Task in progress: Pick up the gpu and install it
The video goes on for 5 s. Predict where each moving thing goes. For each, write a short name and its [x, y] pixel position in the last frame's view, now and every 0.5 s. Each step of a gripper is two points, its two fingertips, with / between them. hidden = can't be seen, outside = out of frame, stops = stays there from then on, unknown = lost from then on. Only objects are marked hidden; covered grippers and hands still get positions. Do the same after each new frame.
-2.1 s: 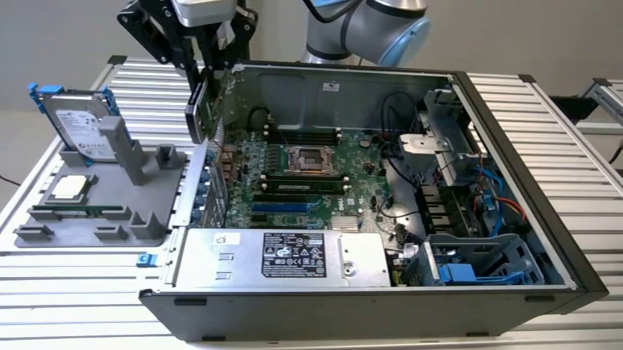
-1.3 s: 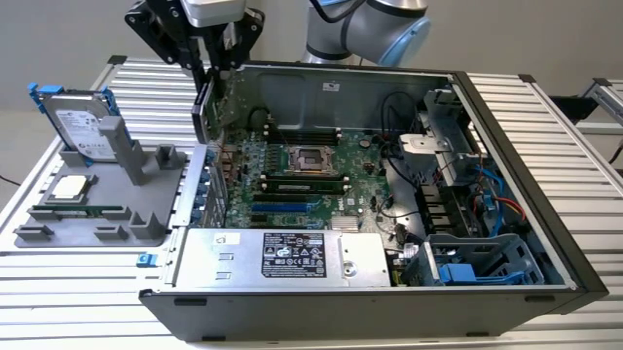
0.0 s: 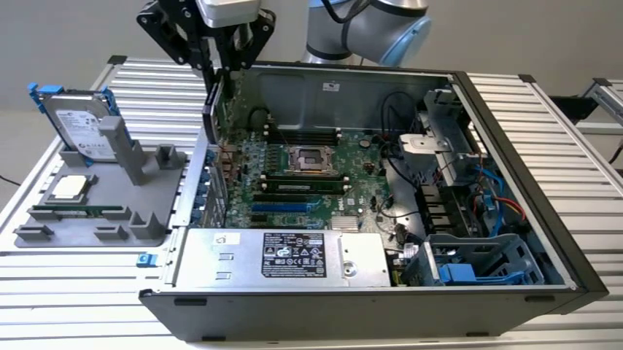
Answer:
graphics card: [218, 103] [221, 103] [224, 103] [227, 103] [230, 103] [232, 103] [236, 103] [240, 103] [245, 103] [250, 103] [257, 103]
gripper: [222, 94]/[222, 94] [225, 94]/[225, 94] [228, 94]/[228, 94] [231, 94]/[231, 94] [234, 95]/[234, 95] [237, 95]/[237, 95] [240, 95]/[240, 95] [243, 95]/[243, 95] [247, 95]/[247, 95] [252, 95]/[252, 95] [259, 95]/[259, 95]

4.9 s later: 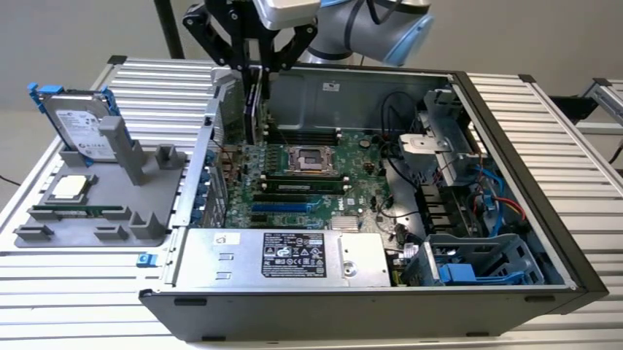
graphics card: [256, 103] [263, 103] [270, 103] [278, 103] [285, 103] [292, 103] [297, 103] [303, 103] [305, 103] stops
gripper: [258, 95]/[258, 95] [265, 95]/[265, 95] [272, 95]/[272, 95] [279, 96]/[279, 96] [286, 96]/[286, 96] [293, 96]/[293, 96] [298, 96]/[298, 96] [302, 96]/[302, 96] stops

